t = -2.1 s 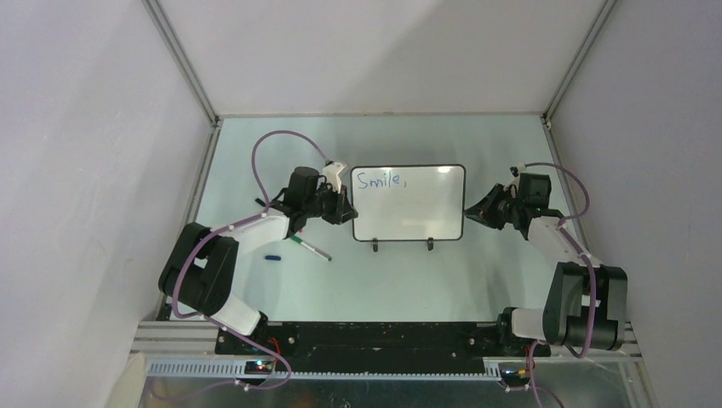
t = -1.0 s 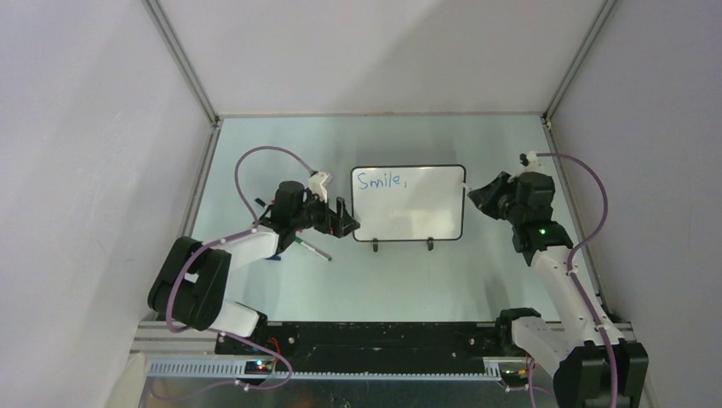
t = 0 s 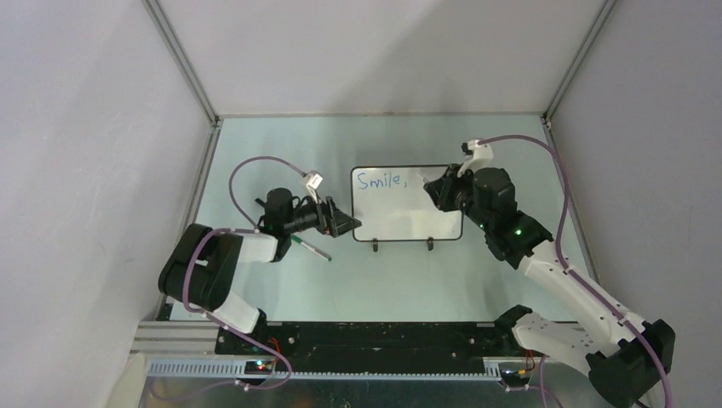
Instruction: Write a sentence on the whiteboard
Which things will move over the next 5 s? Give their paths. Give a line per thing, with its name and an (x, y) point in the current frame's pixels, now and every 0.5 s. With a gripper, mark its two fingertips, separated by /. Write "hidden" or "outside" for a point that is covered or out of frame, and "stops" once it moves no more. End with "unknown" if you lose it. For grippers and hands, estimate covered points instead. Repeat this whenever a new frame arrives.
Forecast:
blue-ink marker: (431, 187) (424, 195) (420, 198) (420, 198) (421, 198) (423, 196) (424, 196) (425, 196) stops
robot's left gripper: (347, 215)/(360, 221) (347, 212)/(361, 219) (351, 216)/(358, 220) (353, 216)/(361, 220) (349, 215)/(362, 220) (344, 214)/(357, 217) (356, 217)/(367, 221) (350, 224)/(362, 230) (354, 230)/(365, 236) (354, 235)/(366, 242) (349, 226)/(366, 236)
robot's right gripper: (427, 185)/(429, 185) (421, 196)/(422, 195) (421, 198)/(422, 198) (419, 199)/(421, 199) (420, 199)/(421, 199) (423, 197)/(425, 197) (424, 198)/(426, 198) stops

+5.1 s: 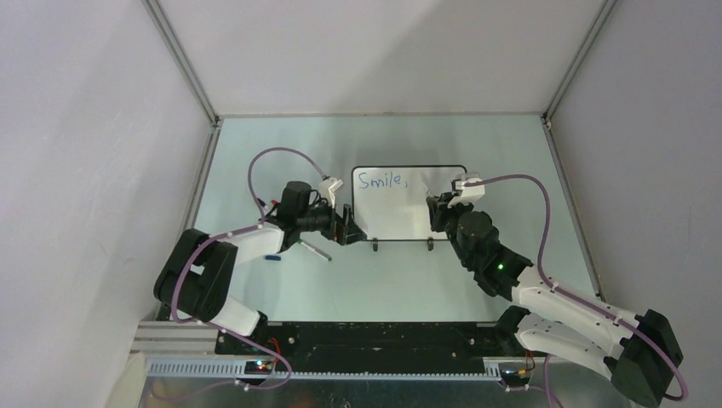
robot's left gripper: (349, 225)/(366, 235) (352, 214)/(363, 221) (356, 220)/(361, 222) (356, 221)/(359, 222) (356, 222)/(358, 223) (355, 223)/(358, 225) (356, 225)/(358, 226) stops

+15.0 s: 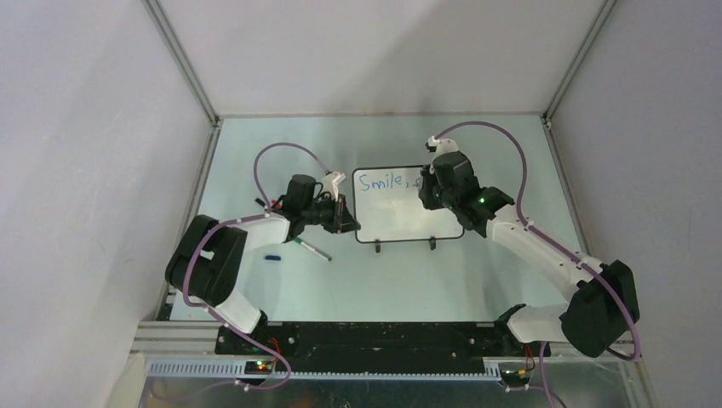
robot's right gripper: (422, 193)/(423, 193) (422, 195)/(424, 194) (423, 194)/(425, 194) (424, 194)/(426, 193) (427, 191)/(429, 191) (434, 184)/(435, 184) (431, 186)/(433, 186) (430, 189)/(431, 189) (430, 189)/(431, 189) (429, 197)/(431, 196) (428, 200)/(430, 200)

